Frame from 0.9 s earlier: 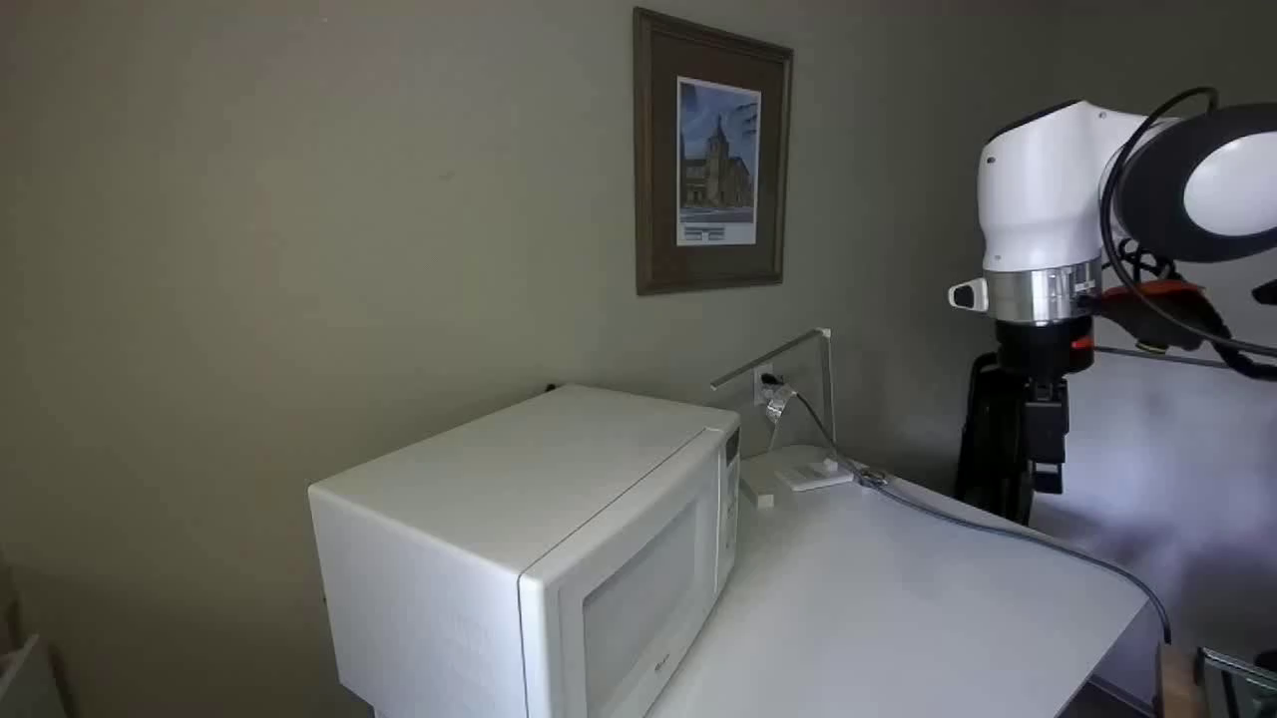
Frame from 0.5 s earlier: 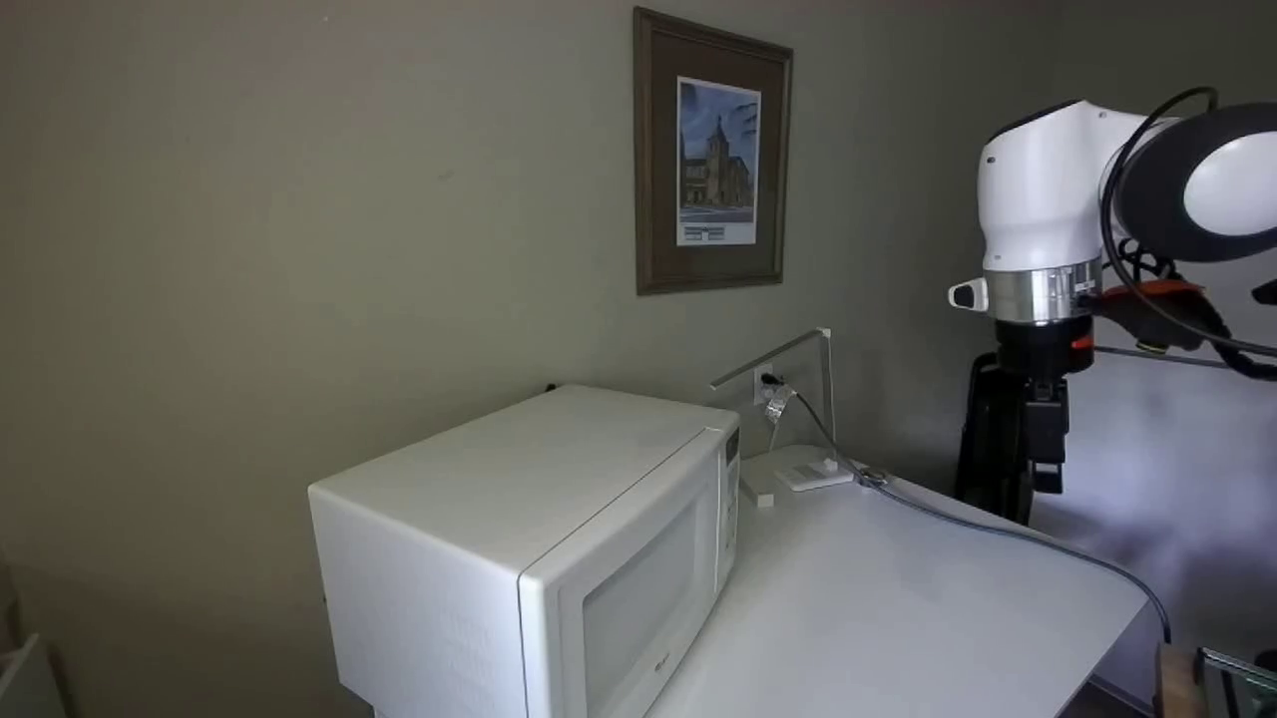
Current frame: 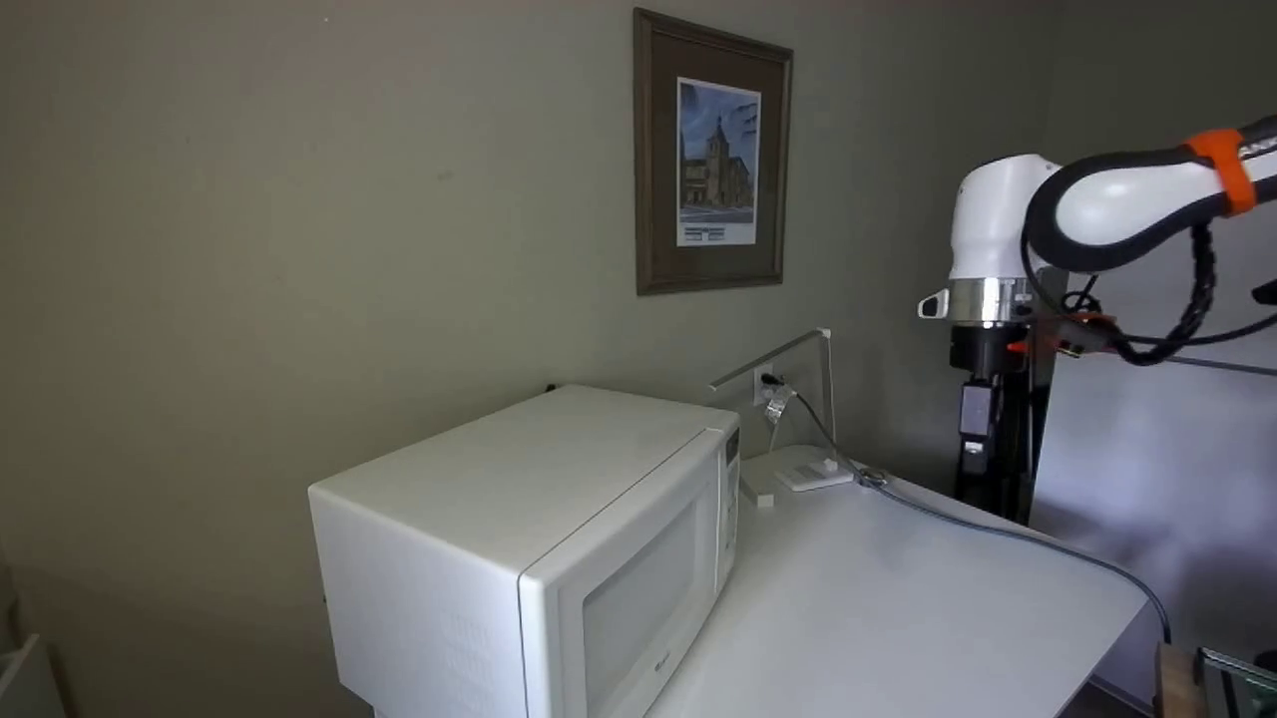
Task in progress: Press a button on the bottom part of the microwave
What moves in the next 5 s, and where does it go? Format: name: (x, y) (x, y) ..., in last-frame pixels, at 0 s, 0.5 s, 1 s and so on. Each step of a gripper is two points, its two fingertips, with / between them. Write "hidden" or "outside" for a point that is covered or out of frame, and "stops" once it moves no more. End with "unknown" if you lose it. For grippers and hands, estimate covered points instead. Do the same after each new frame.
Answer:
gripper: (982, 456)/(975, 474) (920, 505)/(907, 498) (884, 524)/(873, 508) (882, 519)/(871, 502) (842, 552)/(822, 525) (792, 562)/(785, 550) (772, 560)/(772, 560) (747, 554)/(747, 554) (738, 557)/(737, 557) stops

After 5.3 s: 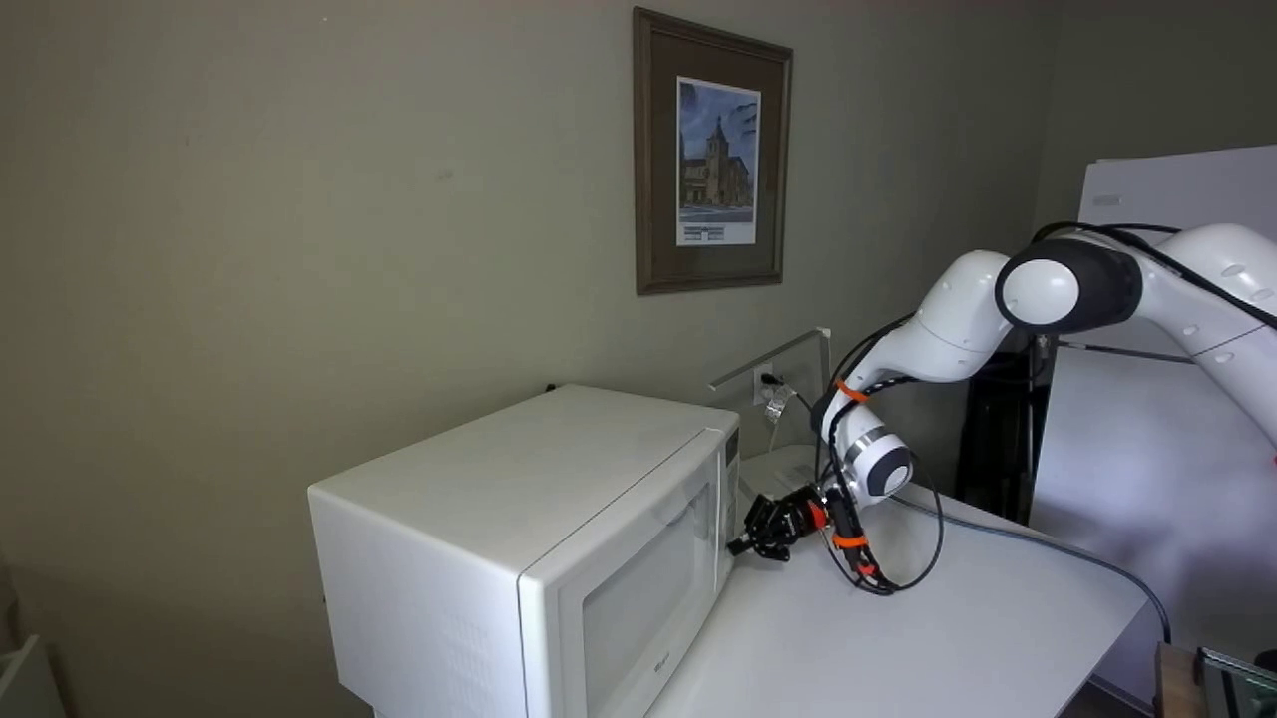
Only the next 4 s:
gripper: (733, 555)/(733, 554) (733, 555)/(732, 555) (732, 555)/(731, 555) (728, 553)/(728, 553) (725, 552)/(725, 551) (727, 551)/(727, 551) (773, 536)/(770, 532) (835, 513)/(818, 496) (869, 455)/(854, 448)

